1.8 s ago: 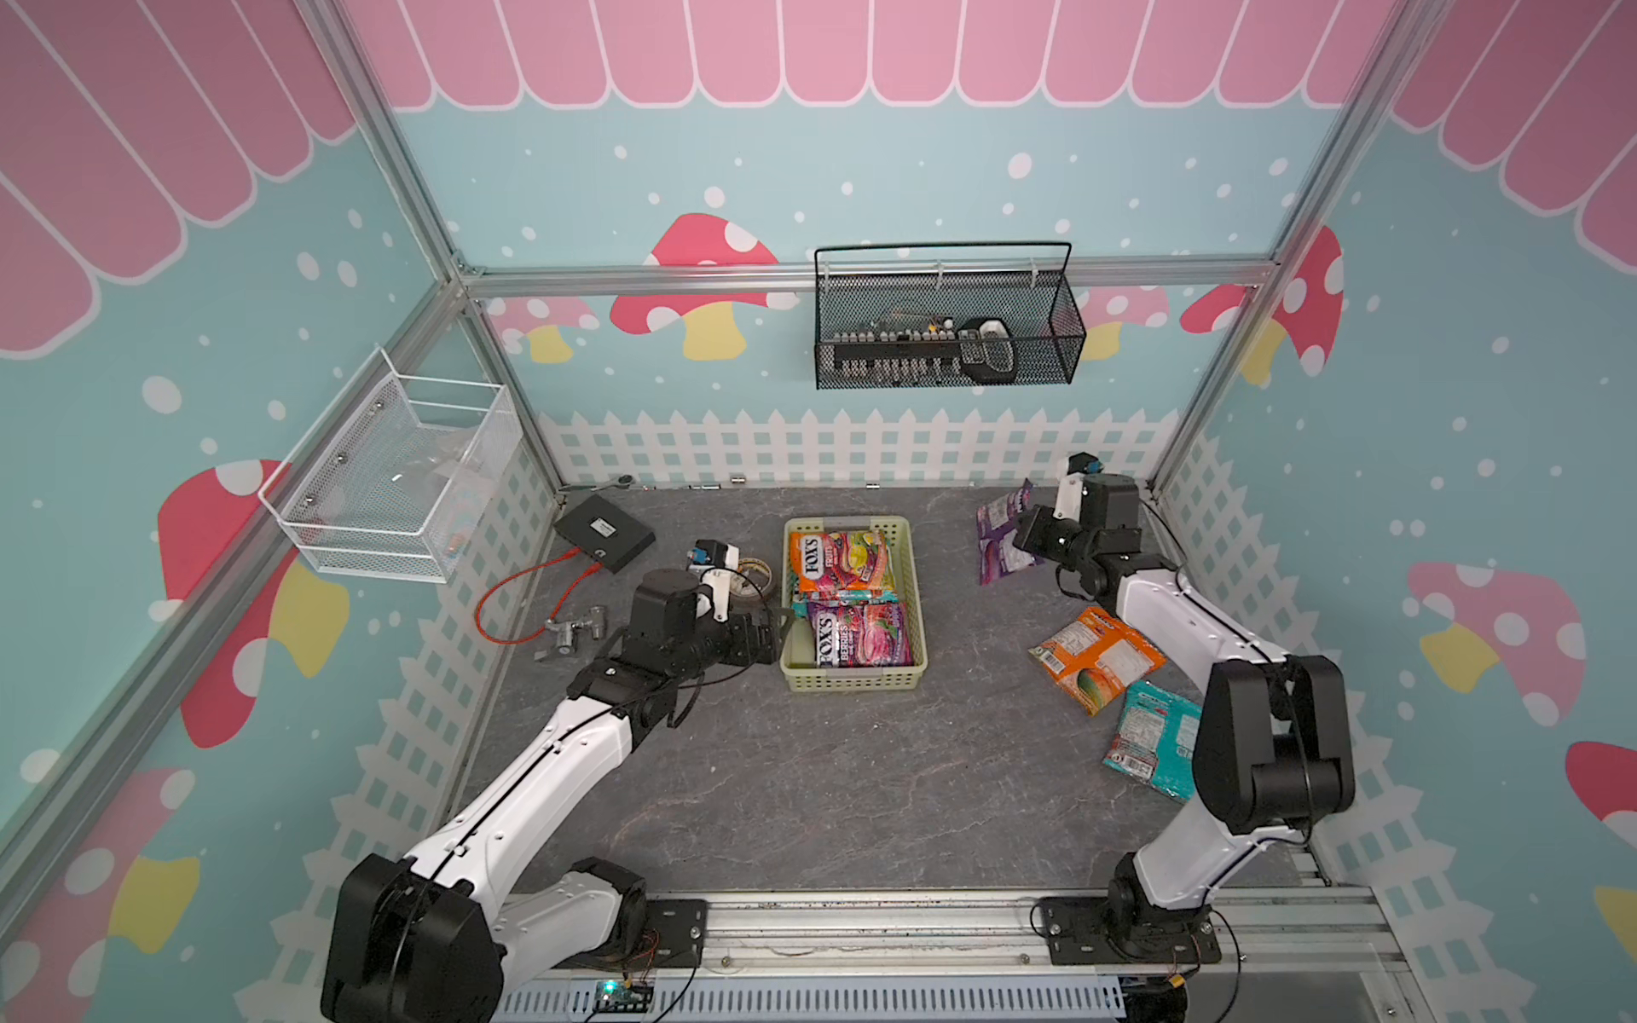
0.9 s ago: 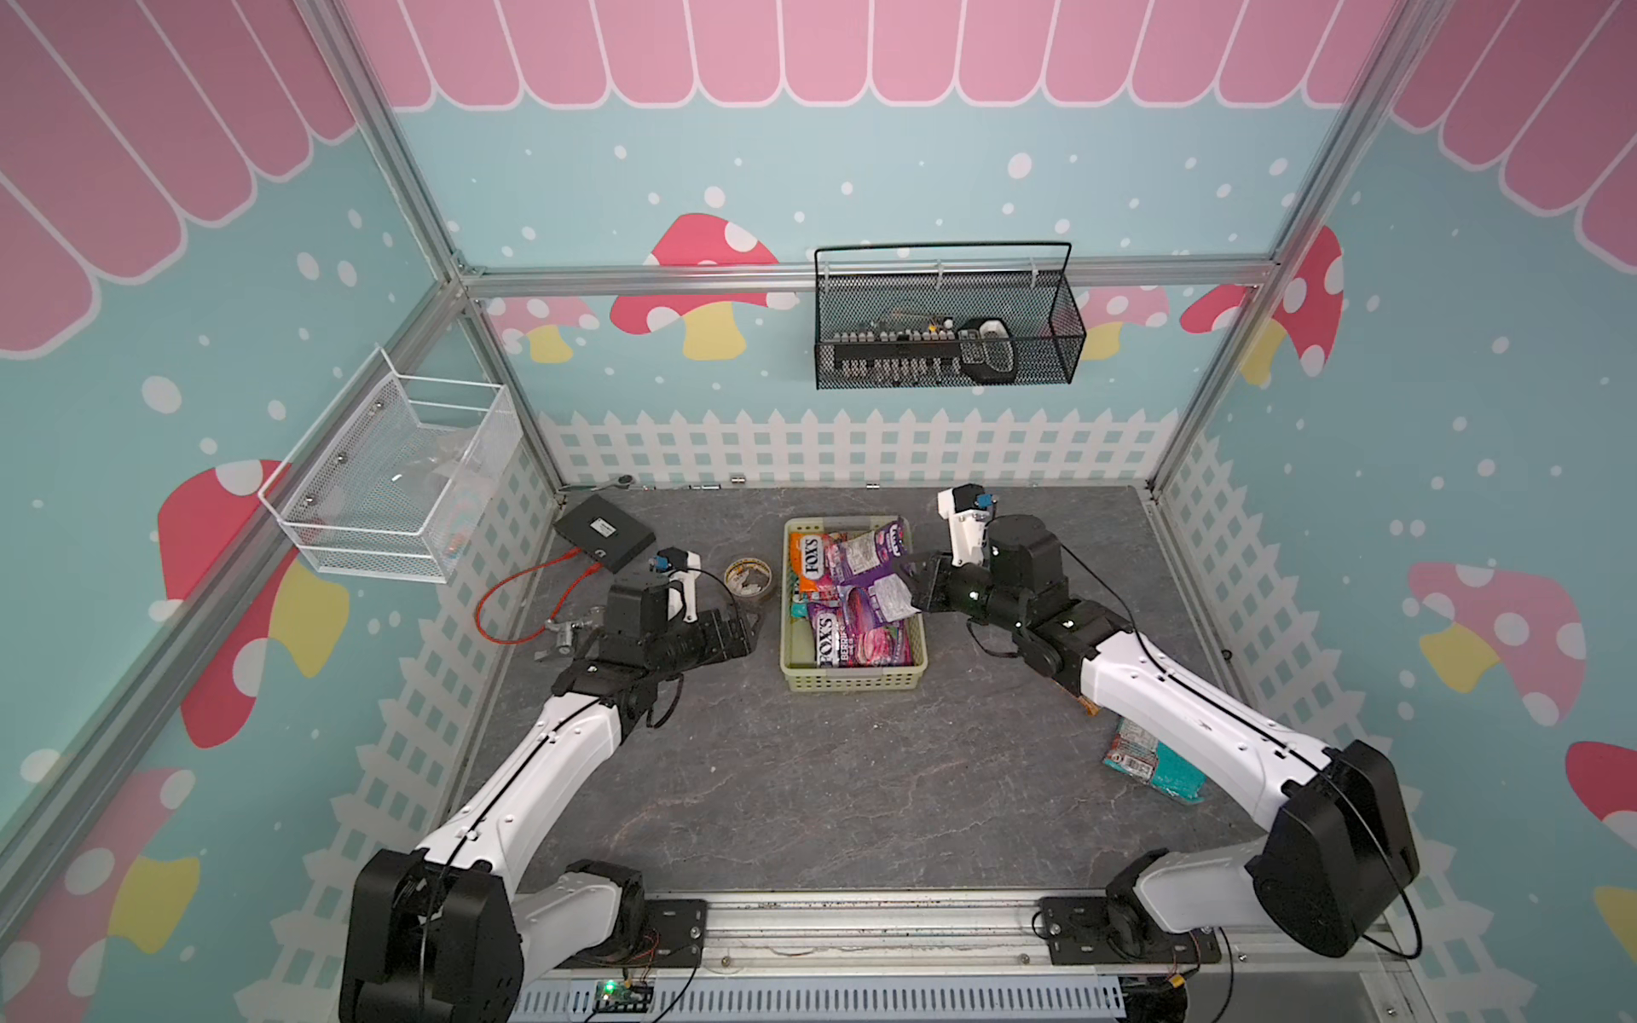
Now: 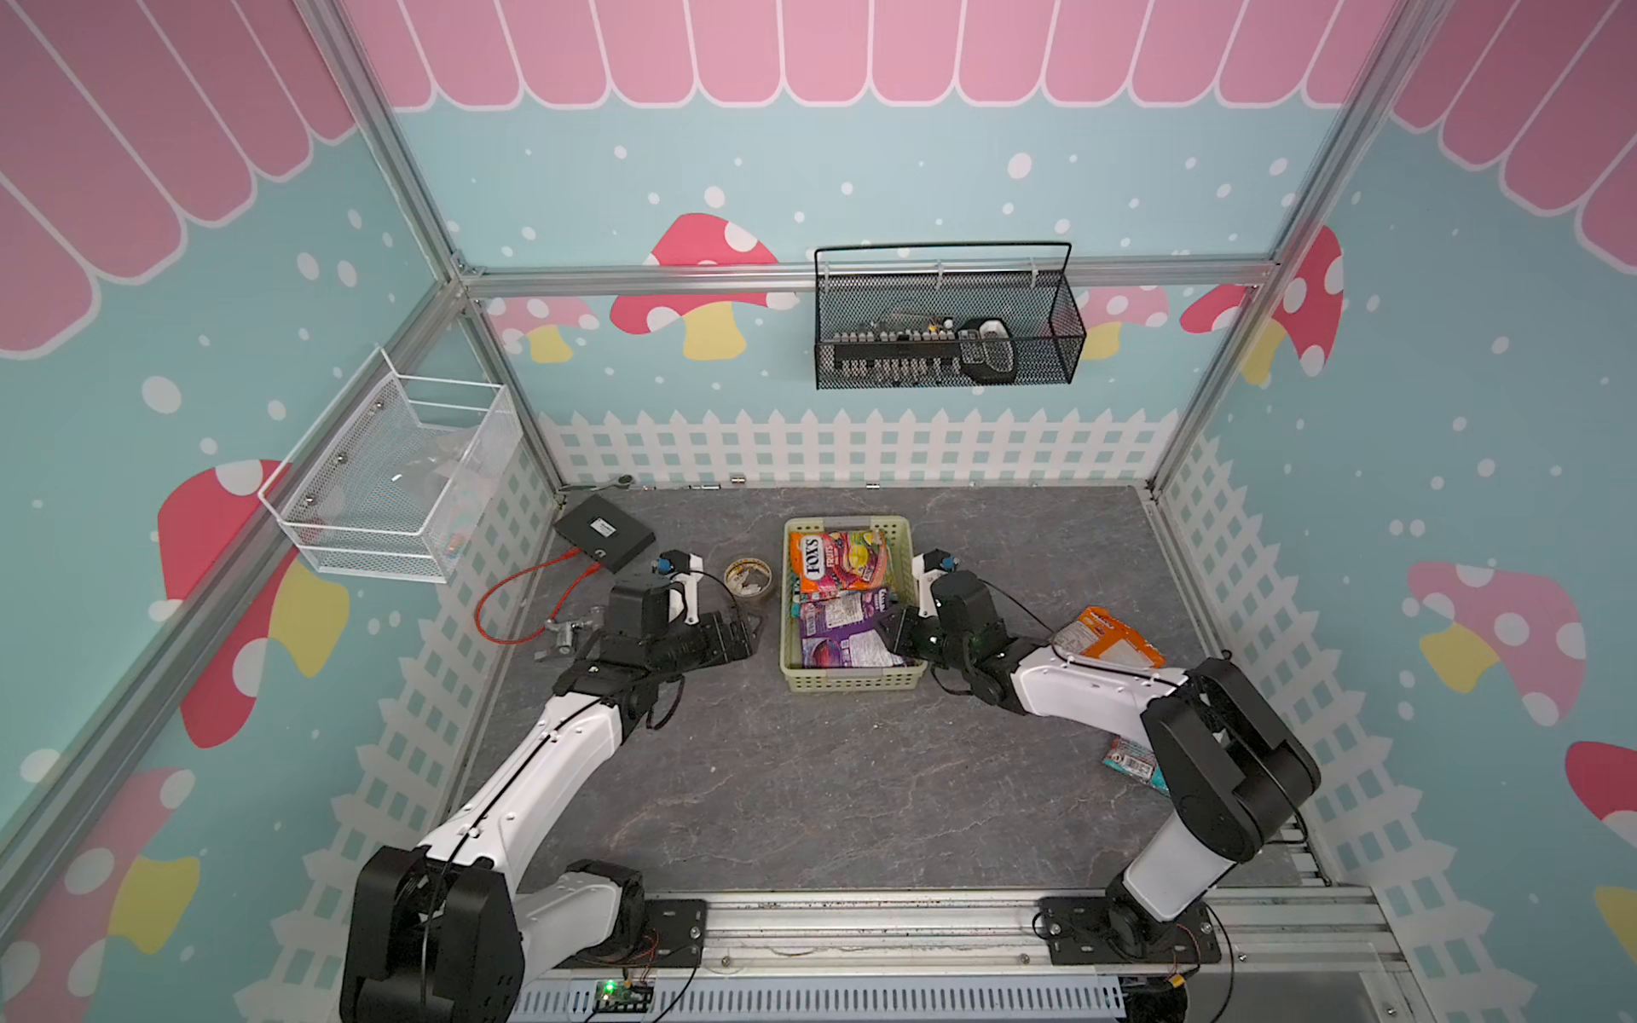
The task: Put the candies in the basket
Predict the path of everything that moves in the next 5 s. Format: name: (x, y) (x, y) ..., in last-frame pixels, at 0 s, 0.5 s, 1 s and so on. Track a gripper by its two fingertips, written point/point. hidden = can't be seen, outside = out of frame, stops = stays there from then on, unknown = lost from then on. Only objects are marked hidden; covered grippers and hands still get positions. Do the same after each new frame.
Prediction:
orange candy bag: (1097, 657) (1097, 657) (1097, 657) (1097, 657) (1099, 655) (1086, 669) (1069, 681) (1045, 656) (996, 569) (893, 562) (862, 586)
robot's left gripper: (713, 629)/(765, 618) (719, 629)/(771, 622) (725, 622)/(775, 622) (732, 620)/(780, 623) (751, 624)/(794, 631) (751, 625)/(795, 632) (754, 628)/(797, 634) (746, 628)/(792, 633) (728, 629)/(779, 630) stops
robot's right gripper: (873, 619)/(884, 622) (903, 595)/(940, 605) (1046, 624)/(1088, 653) (1101, 598)/(1141, 609) (1109, 627)/(1143, 633) (1105, 642)/(1132, 649) (1088, 673)/(1105, 680) (1078, 643)/(1079, 644) (1020, 534)/(1021, 534) (909, 534)/(911, 535) (887, 585)/(888, 586)

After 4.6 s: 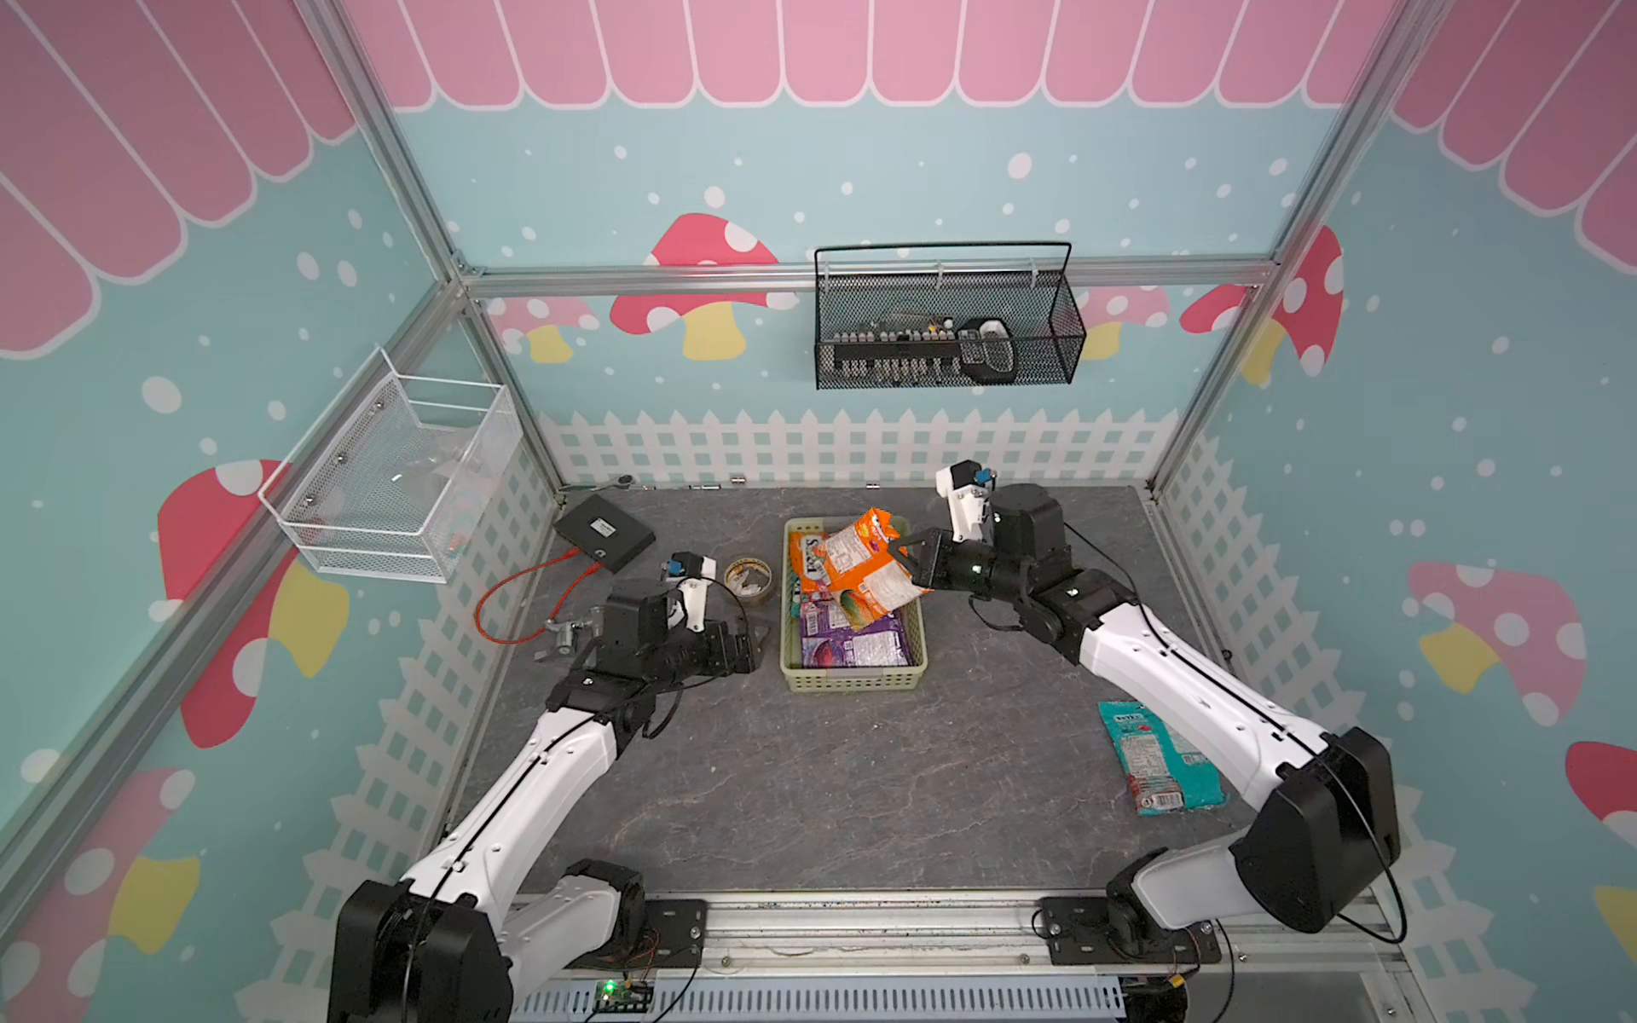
orange candy bag: (870, 565) (860, 591) (850, 616) stops
teal candy bag: (1161, 757) (1161, 757) (1161, 757) (1161, 757) (1161, 757) (1161, 757) (1161, 757) (1161, 757) (1160, 754) (1153, 741) (1138, 714)
robot's left gripper: (721, 627)/(774, 627) (720, 627)/(773, 628) (720, 627)/(773, 628) (719, 627)/(773, 628) (695, 616)/(753, 612) (725, 628)/(771, 625) (785, 660)/(823, 666) stops
robot's right gripper: (892, 545)/(893, 545) (887, 594)/(888, 595) (875, 618)/(877, 618) (882, 618)/(891, 623) (884, 589)/(911, 604) (1003, 642)/(1056, 686) (1166, 724)/(1200, 790) (1205, 787)/(1215, 825) (1183, 795)/(1187, 823) (1181, 789)/(1182, 804) (1172, 767)/(1172, 769)

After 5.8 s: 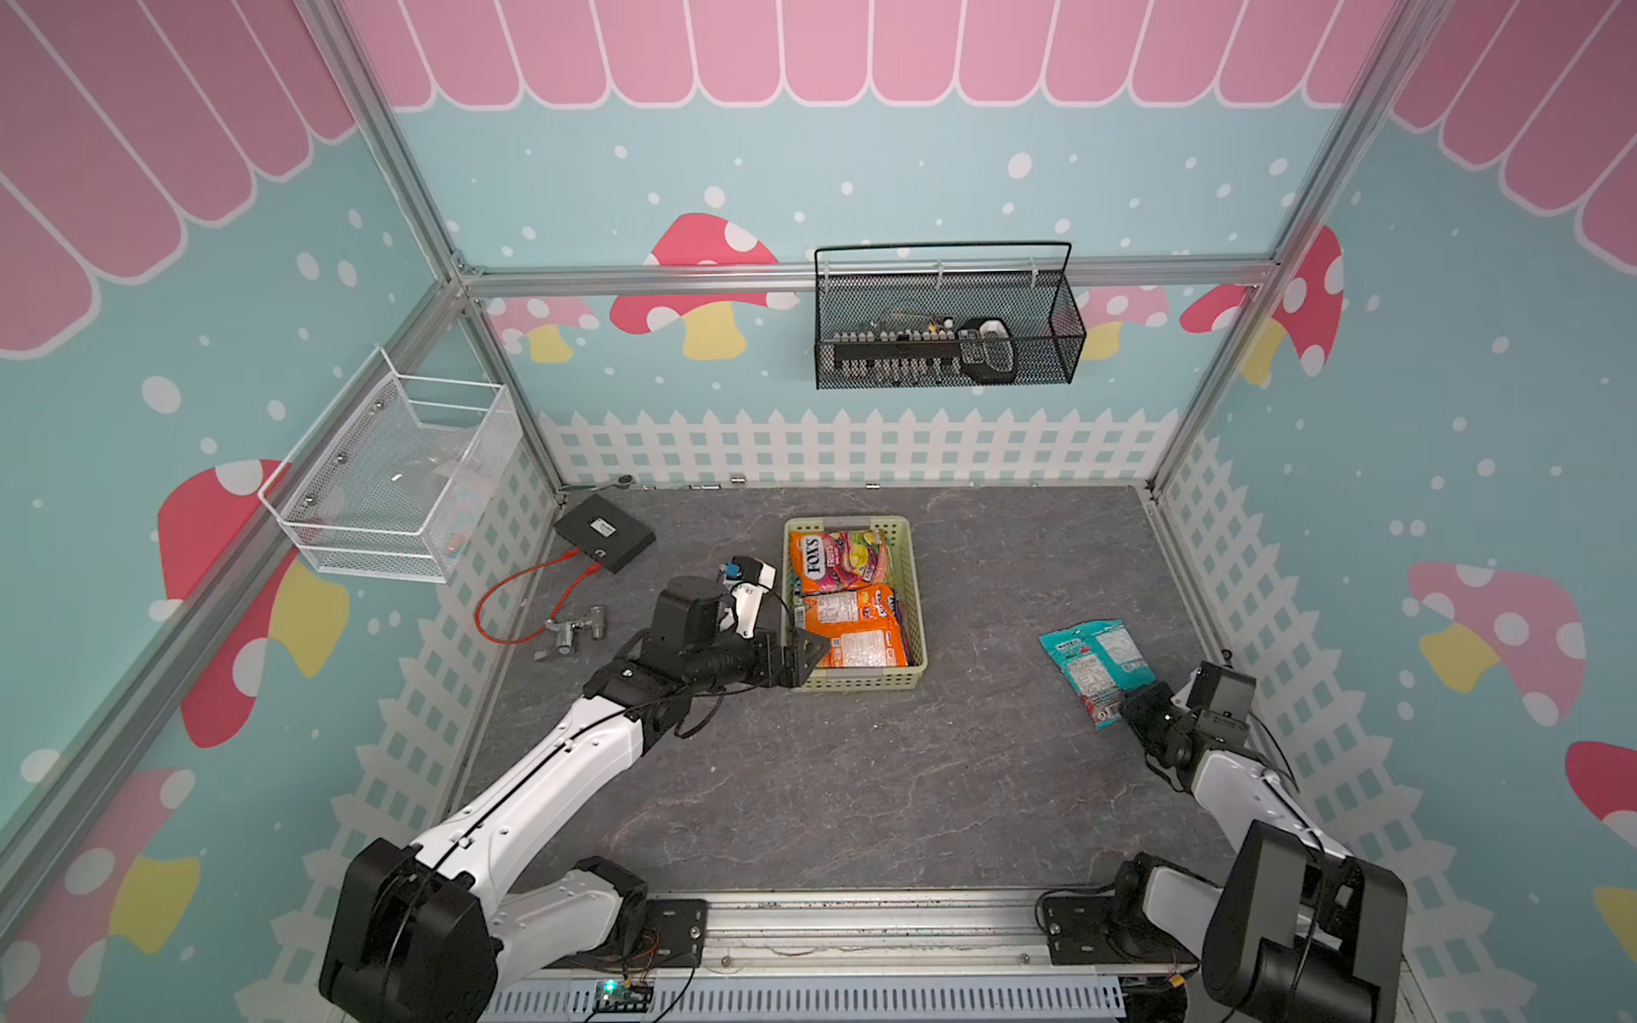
teal candy bag: (1102, 670) (1125, 656) (1147, 641) (1169, 627) (1021, 529) (853, 592) (843, 614) stops
robot's left gripper: (778, 638)/(828, 646) (780, 637)/(830, 646) (779, 633)/(829, 643) (776, 632)/(826, 640) (747, 622)/(793, 618) (729, 613)/(769, 604) (769, 629)/(799, 623) (777, 626)/(808, 621) (766, 618)/(806, 612) (707, 560)/(769, 565) (644, 613)/(707, 610)
robot's right gripper: (1123, 695)/(1135, 713) (1122, 703)/(1133, 725) (1127, 706)/(1128, 708) (1166, 604)/(1167, 605) (1011, 520)/(1012, 520) (859, 578)/(860, 578) (889, 624)/(890, 624) (891, 626)/(892, 626) (891, 615)/(905, 615) (963, 546)/(1024, 551) (1057, 602)/(1127, 609)

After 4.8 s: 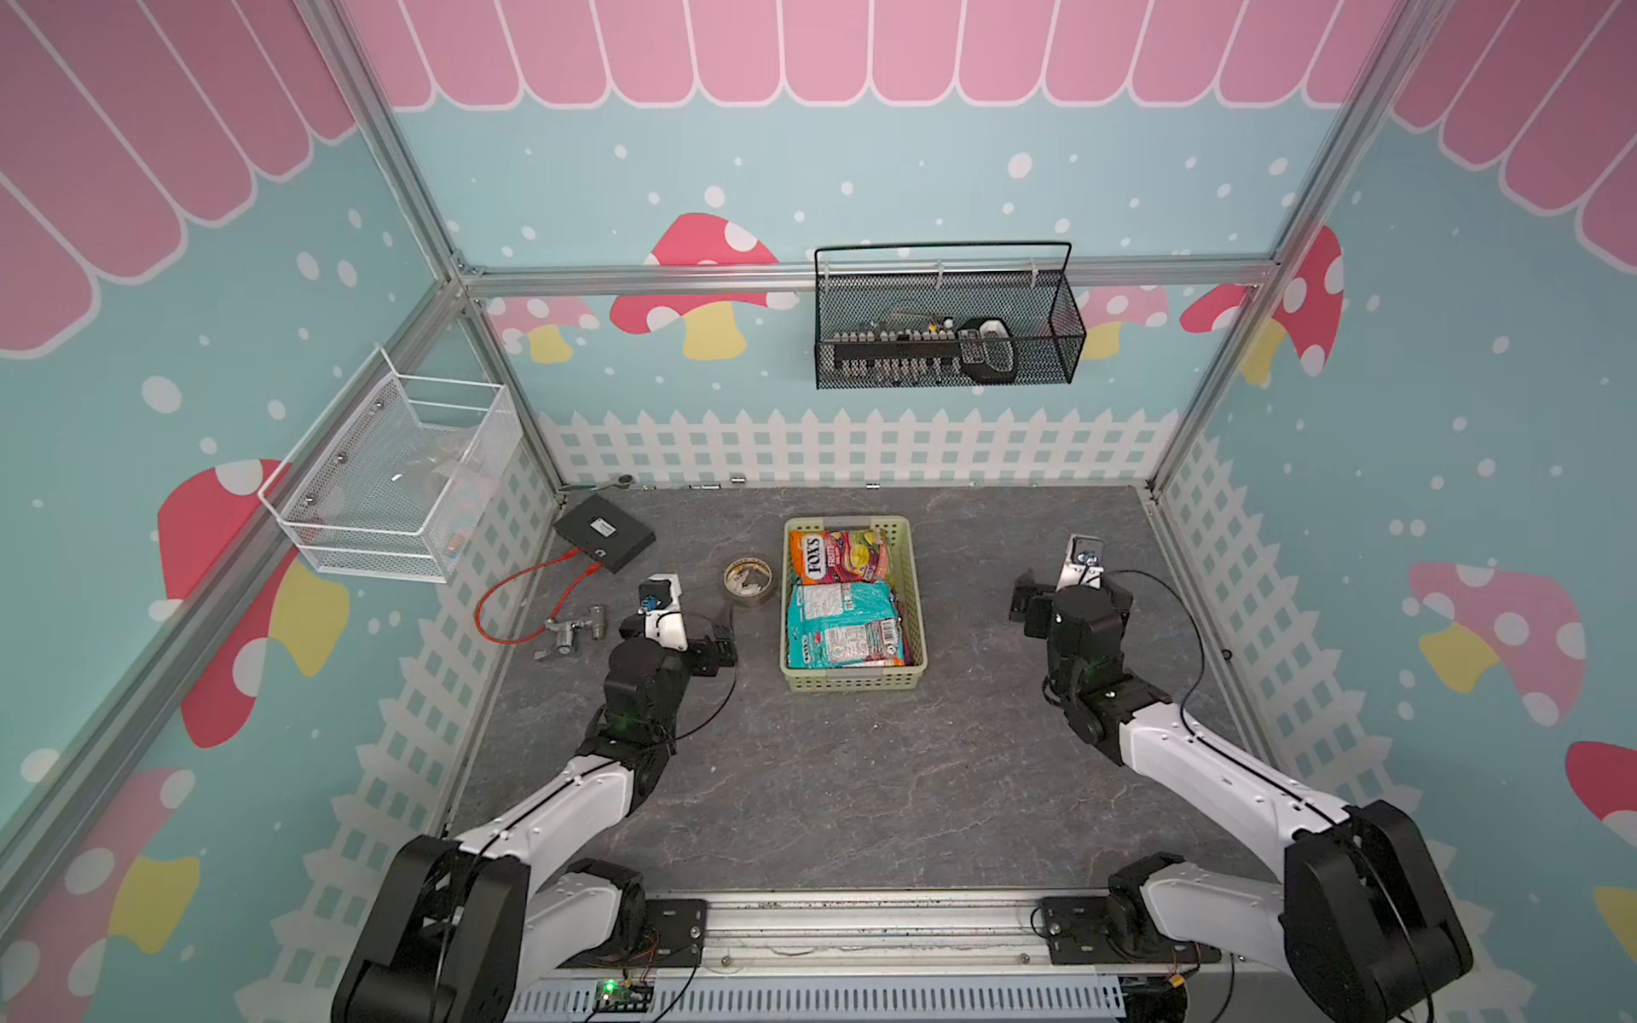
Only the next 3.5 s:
robot's left gripper: (667, 602)/(731, 605) (625, 605)/(688, 601) (640, 605)/(702, 606) (642, 607)/(704, 607) (642, 607)/(704, 606) (642, 606)/(704, 606) (663, 609)/(723, 623) (661, 603)/(721, 615)
robot's right gripper: (1030, 572)/(1100, 581) (1058, 603)/(1126, 605) (1067, 621)/(1136, 624) stops

